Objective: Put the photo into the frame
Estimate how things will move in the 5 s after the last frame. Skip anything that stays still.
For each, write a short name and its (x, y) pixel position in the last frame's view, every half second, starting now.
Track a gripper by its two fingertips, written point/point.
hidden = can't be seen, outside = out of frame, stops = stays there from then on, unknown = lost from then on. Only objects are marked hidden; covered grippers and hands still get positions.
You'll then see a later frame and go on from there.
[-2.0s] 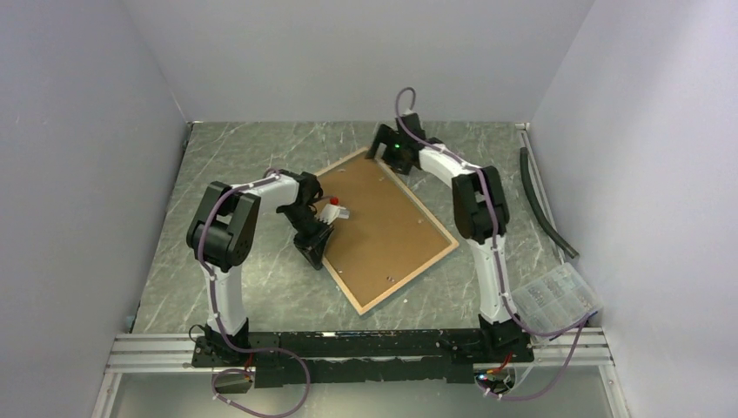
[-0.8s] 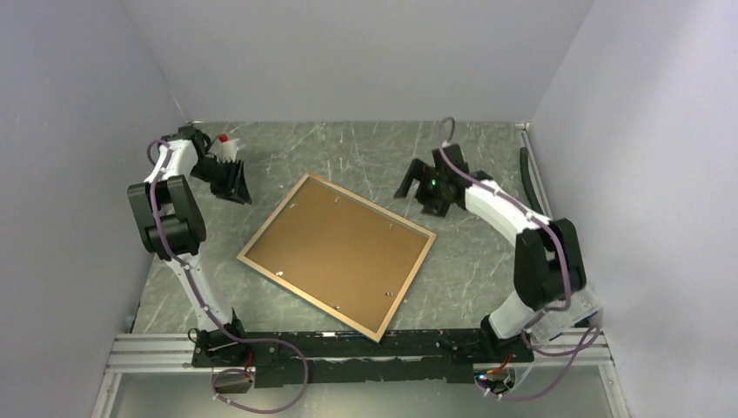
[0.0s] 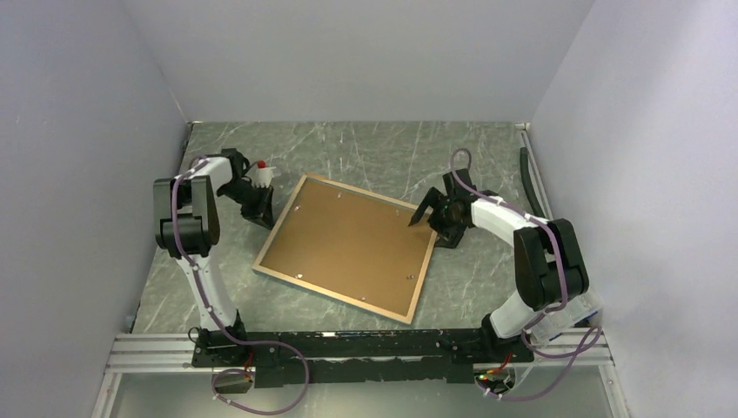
wooden picture frame: (352, 244) (359, 244) (362, 244) stops
robot's left gripper: (275, 229)/(275, 229) (275, 226)/(276, 226) (288, 217)/(290, 216) (289, 223)/(290, 223) (288, 222)/(290, 221) (282, 218)/(284, 217) (284, 222)/(287, 221) (290, 227)/(291, 226) stops
robot's right gripper: (409, 225)/(434, 244) (423, 206)/(448, 225) (352, 187)/(376, 200) (305, 195)/(325, 207) (296, 198)/(315, 210) (295, 199)/(314, 212) (290, 199)/(309, 212) (288, 198)/(307, 212) stops

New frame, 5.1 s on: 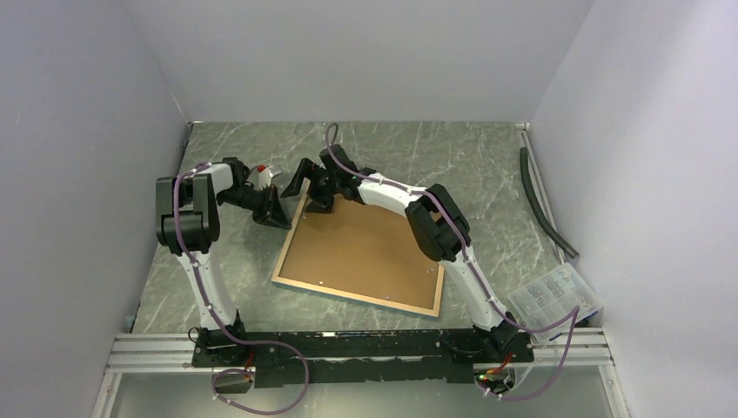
wooden picture frame: (367, 245) (367, 245) (367, 245) (370, 245) (374, 246) (372, 243) (361, 229) (357, 224) (357, 226) (357, 227) (361, 236)
robot's left gripper: (291, 227)/(291, 227) (275, 224)/(277, 224) (283, 243)/(284, 244) (285, 246)/(285, 246) (286, 247)/(287, 247) (285, 243)/(285, 243) (282, 255)/(282, 255) (288, 257)/(292, 260) (265, 189)/(275, 192) (280, 200)/(280, 200) (277, 222)/(277, 222)
robot's right gripper: (284, 195)/(306, 209) (392, 177)/(414, 196) (428, 221)/(451, 242) (405, 200)/(427, 219) (397, 178)/(420, 194) (435, 217)/(458, 238) (404, 180)/(428, 196) (395, 162)/(419, 177) (415, 197)/(440, 215) (394, 227)/(417, 246) (402, 215)/(426, 235)

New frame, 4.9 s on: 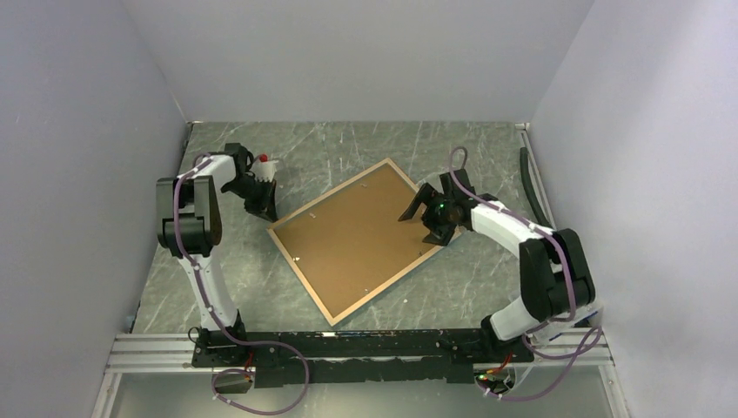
robot's left gripper: (278, 222)/(278, 222) (278, 216)/(278, 216) (285, 230)/(285, 230) (287, 248)/(287, 248) (280, 236)/(281, 236) (287, 238)/(288, 238) stops
robot's right gripper: (400, 219)/(423, 239) (418, 246)/(443, 266) (414, 220)/(437, 239) (408, 196)/(430, 215) (406, 180)/(431, 196) (322, 219)/(347, 231) (286, 221)/(309, 236) (286, 224)/(308, 241) stops

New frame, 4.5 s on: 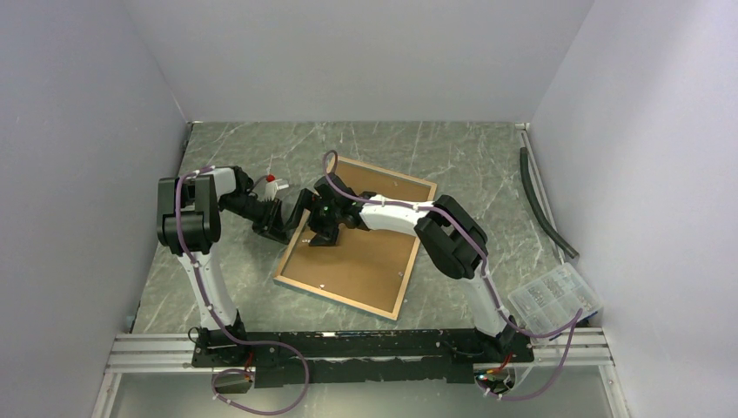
robot's left gripper: (288, 242)/(290, 242) (288, 242)/(290, 242) (288, 242)/(290, 242) (289, 243)/(290, 243) (289, 243)/(290, 243) (289, 243)/(290, 243) (286, 237)/(287, 237) (290, 240)/(291, 240) (290, 244)/(291, 245) (300, 261)/(301, 261) (279, 213)/(283, 214)
robot's right gripper: (285, 229)/(310, 243) (286, 226)/(311, 241) (284, 222)/(308, 237) (283, 220)/(306, 235) (281, 221)/(303, 236) (279, 221)/(302, 236) (295, 217)/(320, 227) (368, 193)/(393, 207) (413, 211)/(437, 229) (400, 193)/(424, 209) (397, 185)/(422, 200)

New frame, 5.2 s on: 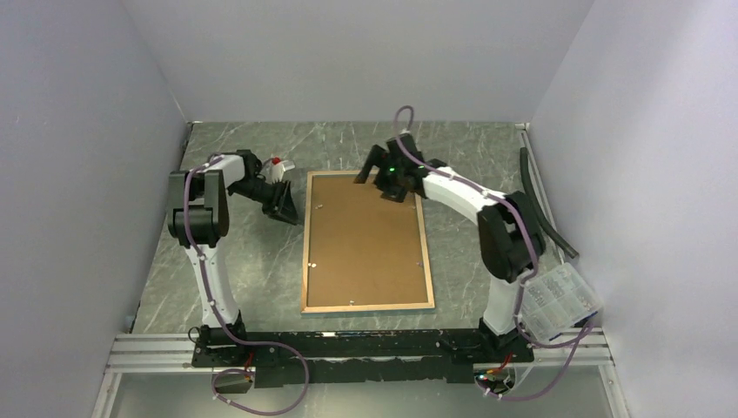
robot's right gripper: (356, 181)/(382, 195) (319, 190)/(343, 203) (309, 191)/(330, 206) (308, 191)/(328, 207) (306, 191)/(326, 207) (304, 193)/(324, 209) (305, 192)/(325, 208) (304, 189)/(324, 205) (302, 187)/(321, 203) stops

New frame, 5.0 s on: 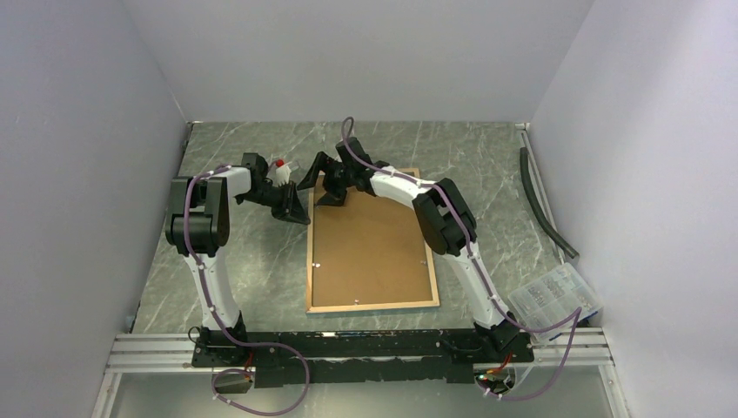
wooden picture frame: (369, 239) (369, 239) (369, 239) (369, 239) (369, 239) (368, 238) (367, 238) (362, 233) (353, 230) (345, 229) (344, 232)
robot's left gripper: (309, 222)/(310, 222) (309, 223)/(309, 222) (309, 223)/(309, 222) (308, 223)/(309, 223) (287, 224)/(291, 223) (299, 249)/(303, 250) (303, 250)/(306, 252) (302, 253)/(305, 254) (297, 267)/(300, 268) (292, 258)/(301, 262) (250, 194)/(271, 200)
robot's right gripper: (297, 190)/(317, 204) (296, 192)/(315, 202) (298, 193)/(316, 200) (296, 195)/(315, 202) (357, 169)/(381, 181) (422, 179)/(445, 198) (406, 187)/(428, 205) (380, 169)/(402, 186) (343, 158)/(364, 172) (345, 164)/(367, 177) (364, 161)/(389, 177)

